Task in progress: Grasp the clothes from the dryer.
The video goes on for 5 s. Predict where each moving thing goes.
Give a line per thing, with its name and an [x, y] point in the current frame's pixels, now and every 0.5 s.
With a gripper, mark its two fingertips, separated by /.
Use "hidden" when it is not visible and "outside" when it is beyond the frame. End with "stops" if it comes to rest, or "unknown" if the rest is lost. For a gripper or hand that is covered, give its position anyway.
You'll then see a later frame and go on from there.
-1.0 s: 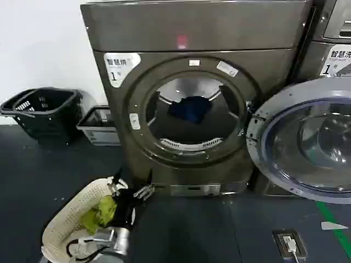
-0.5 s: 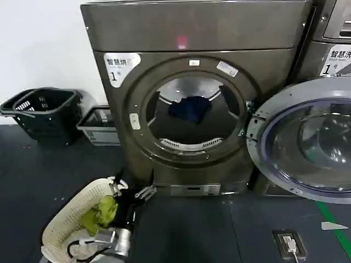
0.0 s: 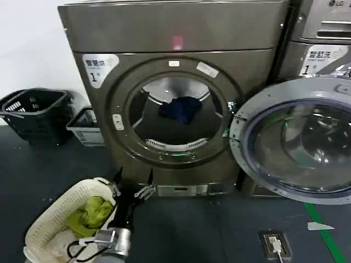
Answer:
dark blue garment: [180, 110] [174, 110] [168, 110] [162, 110] [159, 112] [157, 117] [155, 122] [153, 130] [151, 139] [149, 145] hidden
robot's left gripper: [125, 170]/[148, 171] [127, 170]/[150, 171] [130, 171]/[152, 172] [121, 168]/[144, 168] [118, 167]/[141, 167] [115, 166]/[138, 165] [112, 164]/[135, 163] [111, 162]/[135, 162] [111, 162]/[134, 161] [111, 162]/[134, 162] [108, 157]/[131, 157]

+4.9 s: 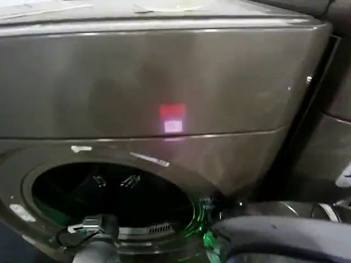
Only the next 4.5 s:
robot's left gripper: [108, 160]/[131, 159] [117, 145]/[137, 144] [126, 128]/[143, 130] [158, 134]/[169, 144] [159, 155]/[162, 169] [148, 161]/[149, 170] [146, 163]/[146, 163] [154, 157]/[154, 157] [160, 132]/[160, 132] [134, 122]/[134, 122]

